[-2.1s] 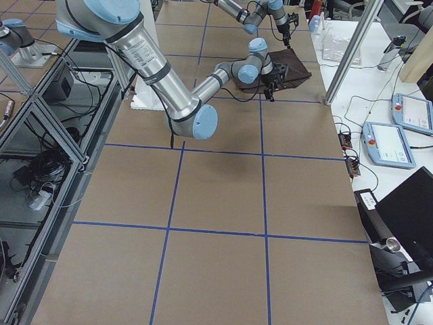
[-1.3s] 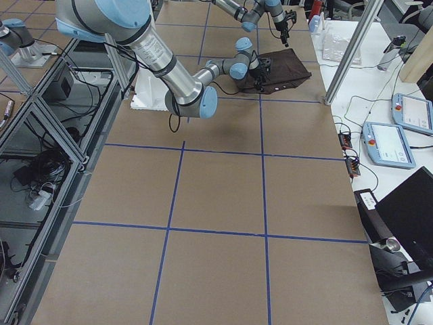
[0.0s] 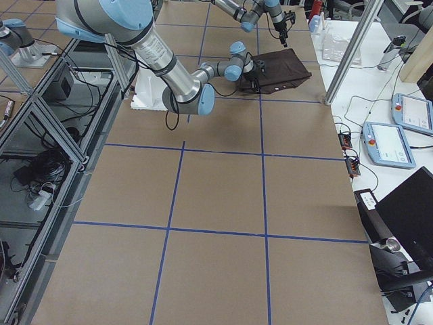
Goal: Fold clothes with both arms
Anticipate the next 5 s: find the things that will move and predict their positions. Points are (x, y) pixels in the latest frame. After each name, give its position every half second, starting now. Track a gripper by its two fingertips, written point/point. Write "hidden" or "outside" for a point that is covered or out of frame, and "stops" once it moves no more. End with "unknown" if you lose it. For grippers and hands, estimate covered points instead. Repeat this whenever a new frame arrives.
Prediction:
dark brown shirt: (273, 72) (273, 72) (273, 72) (270, 76) (260, 84) (246, 95) (237, 101) stops
robot's right gripper: (259, 89)/(259, 94) (259, 91)/(259, 94) (260, 92)/(260, 92) (259, 89)/(259, 89) (239, 101)/(239, 101) (218, 113)/(218, 113) (211, 111)/(211, 115) (204, 101)/(206, 112) (201, 105)/(203, 110) (198, 106)/(200, 110) (197, 107)/(198, 110)

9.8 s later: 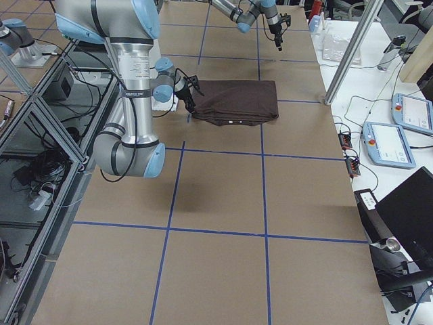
robot's left gripper: (281, 45)/(280, 52) (281, 45)/(280, 52) (280, 45)/(279, 53) (280, 46)/(279, 53) (279, 45)/(278, 53) (280, 45)/(278, 53) (280, 45)/(279, 53) (276, 46)/(276, 52) (246, 54)/(247, 57) (214, 68)/(218, 69) (201, 79)/(204, 80)
robot's right gripper: (195, 107)/(196, 113) (195, 101)/(198, 110) (198, 106)/(199, 108) (198, 108)/(198, 110) (198, 109)/(198, 109) (197, 114)/(197, 114) (191, 116)/(191, 118) (192, 100)/(191, 111) (196, 85)/(195, 100) (204, 83)/(202, 99) (206, 83)/(204, 99)

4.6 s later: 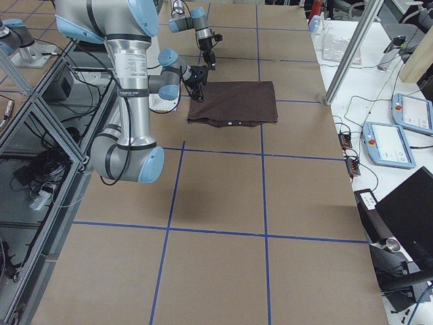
robot's left gripper: (210, 71)/(214, 72) (199, 81)/(202, 81) (195, 83)/(198, 84) stops
robot's right gripper: (205, 83)/(203, 99) (206, 83)/(204, 99) (206, 83)/(204, 99) (206, 84)/(204, 99) (206, 84)/(204, 100) (206, 86)/(203, 101) (208, 91)/(202, 104) (206, 102)/(200, 113) (202, 109)/(196, 118) (201, 112)/(195, 121) (201, 113)/(196, 121)

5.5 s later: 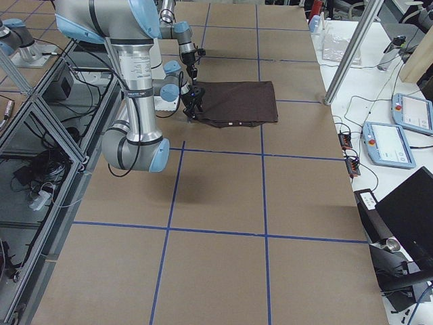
dark brown shirt: (233, 104) (230, 100) (227, 96) (225, 93) (226, 92) (227, 92) (228, 92) (231, 94) stops
robot's left gripper: (195, 86)/(195, 86) (195, 86)/(195, 86) (194, 78)/(194, 79) (187, 56)/(187, 56) (192, 52)/(193, 52) (214, 59)/(214, 59) (237, 61)/(237, 61) (248, 71)/(248, 71) (248, 72)/(249, 74) (250, 63)/(250, 69) (250, 62)/(251, 68)
robot's right gripper: (201, 112)/(196, 120) (200, 114)/(199, 115) (201, 109)/(200, 109) (194, 90)/(193, 91) (195, 85)/(194, 86) (217, 85)/(216, 86) (234, 93)/(234, 94) (240, 100)/(239, 101) (241, 99)/(239, 102) (237, 87)/(233, 98) (231, 93)/(230, 102)

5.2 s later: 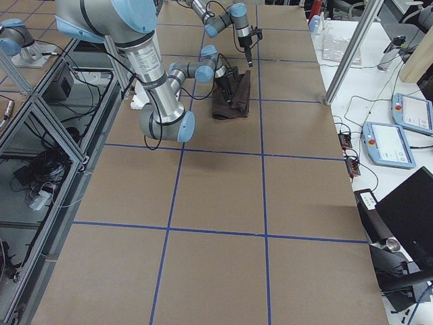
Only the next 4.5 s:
dark brown shirt: (231, 95) (231, 95) (233, 95) (234, 95) (235, 95) (236, 95) (239, 94) (241, 93) (244, 92) (247, 91)
robot's left gripper: (250, 62)/(251, 68) (250, 62)/(251, 68) (249, 62)/(250, 67) (249, 62)/(250, 67) (242, 69)/(242, 75) (236, 77)/(235, 85) (239, 78)/(239, 86) (252, 77)/(254, 86) (265, 72)/(267, 81) (267, 69)/(269, 77)
robot's right gripper: (231, 95)/(231, 104) (237, 99)/(238, 108) (255, 101)/(256, 109) (270, 102)/(271, 110) (270, 98)/(271, 107) (269, 98)/(271, 107) (269, 98)/(271, 108) (268, 99)/(270, 109) (263, 94)/(264, 104) (252, 89)/(253, 99)

